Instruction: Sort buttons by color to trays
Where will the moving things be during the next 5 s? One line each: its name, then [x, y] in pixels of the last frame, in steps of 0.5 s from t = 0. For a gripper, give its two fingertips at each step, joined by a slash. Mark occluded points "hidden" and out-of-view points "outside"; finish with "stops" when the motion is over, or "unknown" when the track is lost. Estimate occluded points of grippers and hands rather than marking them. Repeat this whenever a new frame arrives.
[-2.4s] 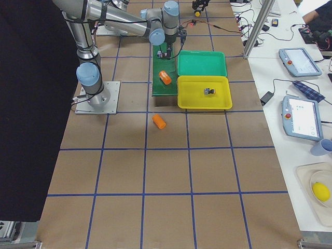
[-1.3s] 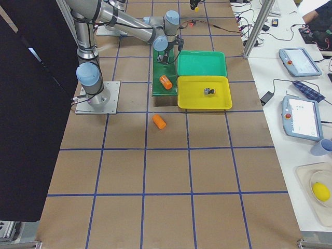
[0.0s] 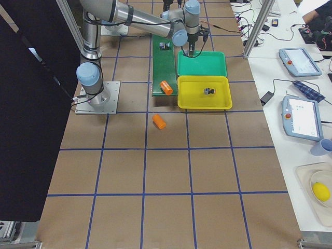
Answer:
green push button: [189, 53] [195, 60] [200, 66] [203, 70] stops
green push button: [165, 46] [165, 47] [165, 49] [165, 51] [165, 53] [165, 55] [165, 56] [165, 58] [165, 60] [169, 60] [184, 58]
orange cylinder with white print: [166, 88] [168, 99] [171, 109] [173, 115] stops
robot's left gripper: [164, 19]/[164, 22] [160, 25]/[161, 29] [164, 20]/[166, 27] [166, 10]/[169, 17] outside/[171, 4] outside outside outside outside stops
robot's right gripper: [194, 55]/[193, 58] [204, 63]/[203, 69] [200, 57]/[198, 66] [184, 44]/[181, 53] [172, 45]/[169, 54] [170, 47]/[168, 56] [170, 47]/[168, 56] [168, 54]/[166, 63] [167, 57]/[166, 65] [169, 58]/[168, 62] [184, 51]/[184, 55]

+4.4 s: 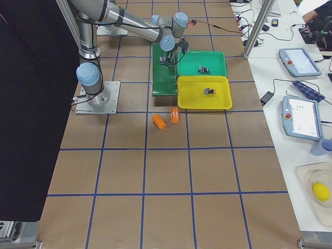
green push button: [165, 61] [180, 59] [195, 57] [199, 59] [200, 63] stops
yellow push button: hidden hidden [163, 43] [163, 44] [163, 46] [163, 47] [164, 49] [164, 51] [164, 52] [164, 54] [164, 56]
robot's right gripper: [168, 59]/[167, 63] [178, 53]/[177, 57] [198, 53]/[197, 57] [202, 57]/[201, 64] [194, 48]/[192, 58] [177, 44]/[174, 53] [174, 48]/[171, 57] [175, 50]/[172, 59] [173, 50]/[169, 59] [171, 50]/[168, 59] [169, 52]/[167, 61]

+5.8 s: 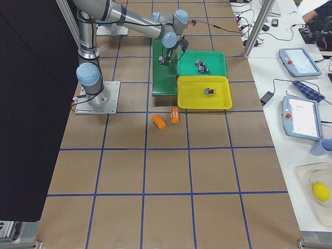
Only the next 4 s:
yellow push button: [164, 60] [178, 62] [192, 64] [201, 70] [206, 79] stops
robot's right gripper: [167, 60]/[166, 63] [175, 58]/[174, 61] [196, 60]/[195, 63] [207, 76]/[206, 80] [202, 70]/[200, 80] [185, 49]/[183, 59] [173, 45]/[170, 55] [171, 39]/[169, 50] [168, 35]/[167, 45]

